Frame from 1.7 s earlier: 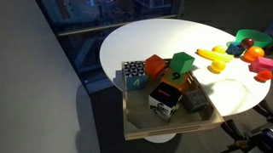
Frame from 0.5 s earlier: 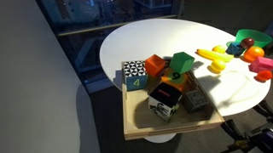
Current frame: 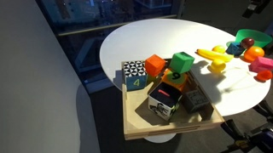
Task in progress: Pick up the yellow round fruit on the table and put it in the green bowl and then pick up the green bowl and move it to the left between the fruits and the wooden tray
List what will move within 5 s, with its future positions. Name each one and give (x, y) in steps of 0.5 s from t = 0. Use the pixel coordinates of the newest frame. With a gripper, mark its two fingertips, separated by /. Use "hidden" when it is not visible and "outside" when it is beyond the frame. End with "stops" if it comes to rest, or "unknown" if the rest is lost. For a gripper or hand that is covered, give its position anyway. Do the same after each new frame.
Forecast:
yellow lemon: (218, 65) (218, 65) (218, 65) (218, 65) (218, 65) (218, 65) (219, 63) (222, 55) (233, 43) (243, 31) (250, 22)
gripper: (257, 14)/(246, 18) (242, 35)/(231, 40) (235, 46)/(224, 52) (236, 54)/(224, 61) (232, 58)/(220, 65) (227, 60)/(216, 67) (221, 63)/(214, 67) (223, 55)/(216, 59) (237, 42)/(230, 46) (247, 29)/(238, 32) (256, 19)/(246, 22)

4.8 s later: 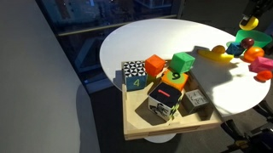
yellow lemon: (249, 23) (252, 22) (254, 20) (255, 23) (255, 28) (254, 33) (251, 41) (251, 42) (249, 42) hidden hidden
gripper: (253, 22)/(243, 25) (260, 18)/(249, 20) (260, 19)/(249, 21) (259, 22)/(248, 23) (259, 28)/(248, 30) (259, 32)/(248, 34) (261, 33)/(246, 35) (263, 32)/(245, 35) (256, 31)/(240, 34) (250, 33)/(234, 36) (246, 36)/(231, 39)

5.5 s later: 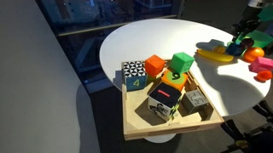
yellow lemon: hidden (246, 37) (247, 31) (247, 24) (248, 22) (247, 24) (245, 31) (243, 42) (241, 49) (237, 54) (234, 59)
green translucent bowl: (252, 40) (252, 37) (253, 30) (253, 22) (253, 18) (251, 20) (250, 26) (247, 35) (244, 42) (241, 49) (237, 54)
gripper: (240, 40)/(233, 41) (238, 38)/(237, 38) (241, 30)/(241, 31) (242, 22)/(242, 22) (244, 18)/(243, 18) (244, 22)/(244, 22) (244, 28)/(243, 28) (242, 39)/(241, 39) (240, 46)/(240, 47) (236, 53)/(236, 53) (231, 59)/(231, 60)

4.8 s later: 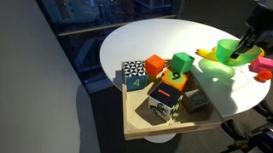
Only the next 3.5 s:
yellow lemon: (235, 57) (231, 60) (228, 63) stops
green translucent bowl: (238, 53) (235, 56) (231, 59) stops
gripper: (233, 58)/(233, 58) (228, 60)/(228, 60) (228, 58)/(225, 63) (232, 52)/(223, 62) (233, 44)/(221, 52) (246, 38)/(230, 45) (271, 32)/(254, 39) outside

